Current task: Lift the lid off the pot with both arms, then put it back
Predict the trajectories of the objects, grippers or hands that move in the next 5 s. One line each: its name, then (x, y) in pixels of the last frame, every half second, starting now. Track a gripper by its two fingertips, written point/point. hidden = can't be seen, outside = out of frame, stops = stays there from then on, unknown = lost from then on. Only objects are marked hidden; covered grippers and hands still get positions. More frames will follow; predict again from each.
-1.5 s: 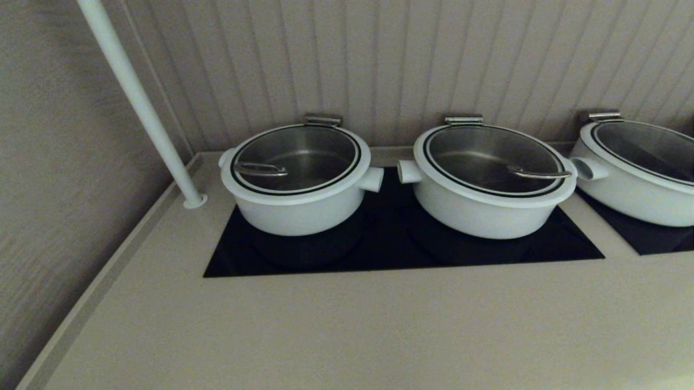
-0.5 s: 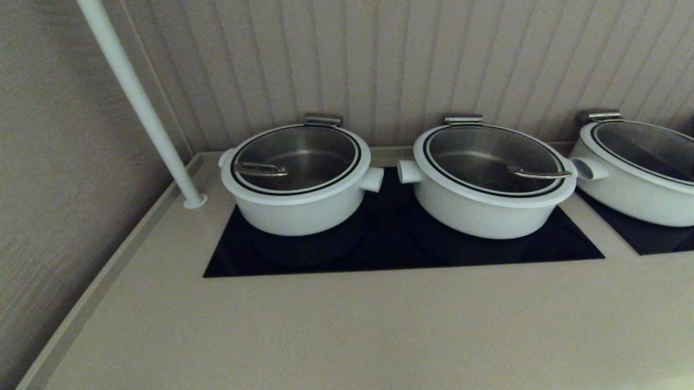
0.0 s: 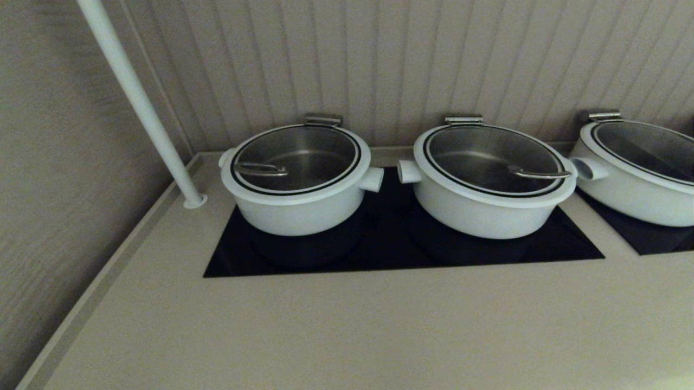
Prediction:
robot's left gripper: outside outside outside outside outside outside outside (77, 365)/(79, 368) (124, 322)/(125, 324) (181, 274)/(183, 276) (234, 249)/(235, 251)

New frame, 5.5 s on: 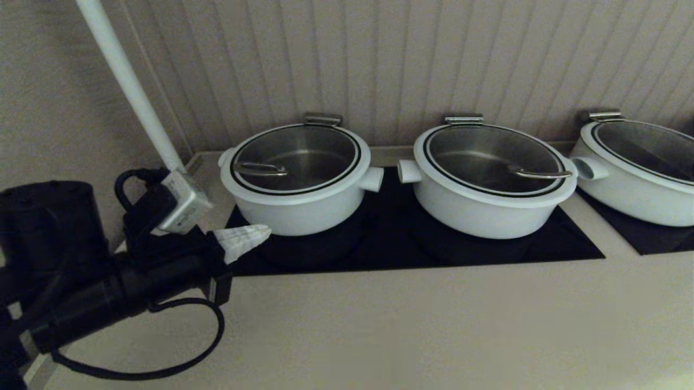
robot's left gripper: (268, 228)/(270, 230) (284, 213)/(286, 214) (286, 210)/(288, 211) (285, 202)/(287, 203) (279, 191)/(281, 192) (281, 176)/(282, 177) (278, 186)/(279, 187) (274, 187)/(276, 188) (276, 180)/(277, 181) (271, 171)/(272, 171) (269, 154)/(271, 155)

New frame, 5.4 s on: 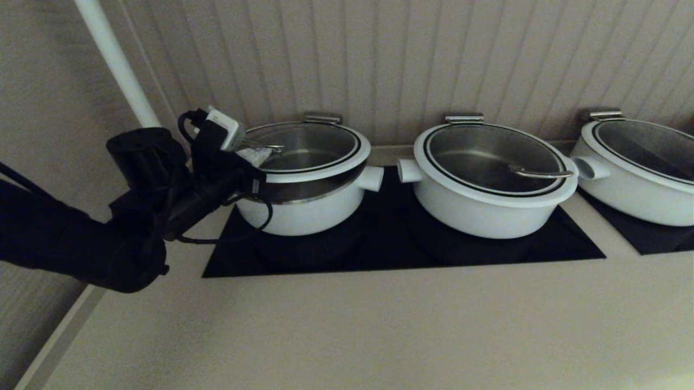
robot's left gripper: (267, 144)/(268, 145) (265, 137)/(266, 138) (264, 138)/(265, 138) (263, 135)/(264, 136) (261, 132)/(262, 132) (259, 129)/(261, 130) (258, 128)/(260, 128) stops
robot's right gripper: outside outside outside outside outside outside outside outside outside outside (662, 291)/(664, 289)

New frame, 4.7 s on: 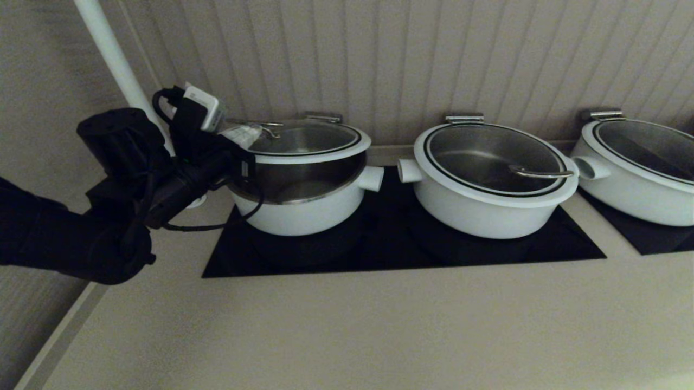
robot's right gripper: outside (619, 271)/(620, 269) (516, 256)/(516, 253) (465, 242)/(465, 240) (418, 224)/(419, 222) (399, 217)/(400, 215) (387, 198)/(388, 197) (378, 187)/(379, 185) (355, 175)/(357, 173) (351, 170)/(353, 169) (347, 165)/(348, 164)

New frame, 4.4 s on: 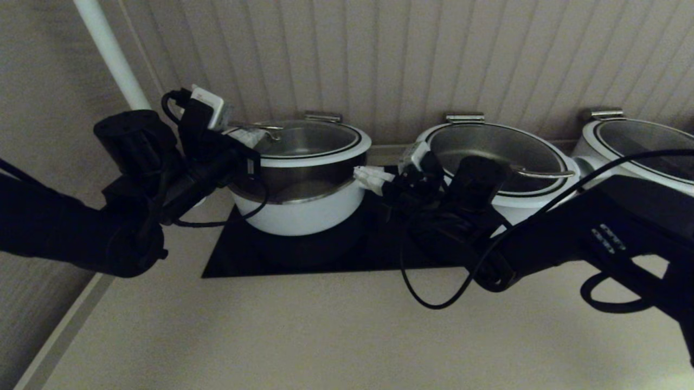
robot's left gripper: (261, 125)/(262, 126) (261, 125)/(262, 126) (261, 125)/(262, 126) (261, 125)/(262, 125) (261, 125)/(262, 125) (260, 125)/(262, 125) (254, 129)/(256, 130) (250, 142)/(251, 143) (239, 139)/(240, 140) (230, 144)/(232, 145) (222, 149)/(223, 149)
robot's right gripper: (352, 169)/(353, 167) (347, 171)/(349, 169) (343, 163)/(344, 162) (341, 164)/(343, 163) (338, 159)/(340, 158) (336, 152)/(337, 151) stops

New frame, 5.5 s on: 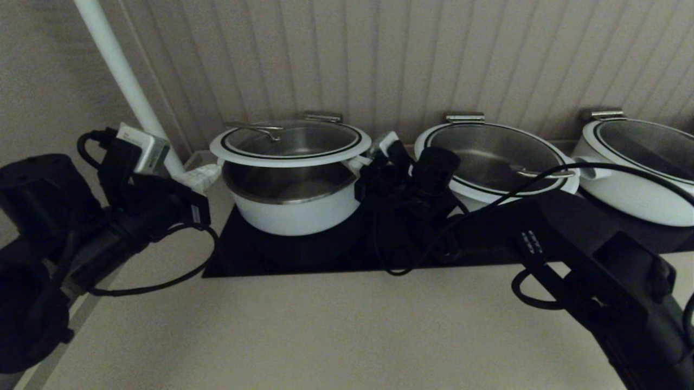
robot's left gripper: (216, 167)/(218, 168) (217, 190)/(219, 190) (227, 174)/(229, 175) (234, 170)/(236, 170) (239, 165)/(240, 166) (242, 163)/(243, 163) (243, 154)/(244, 154) (243, 146)/(245, 147) stops

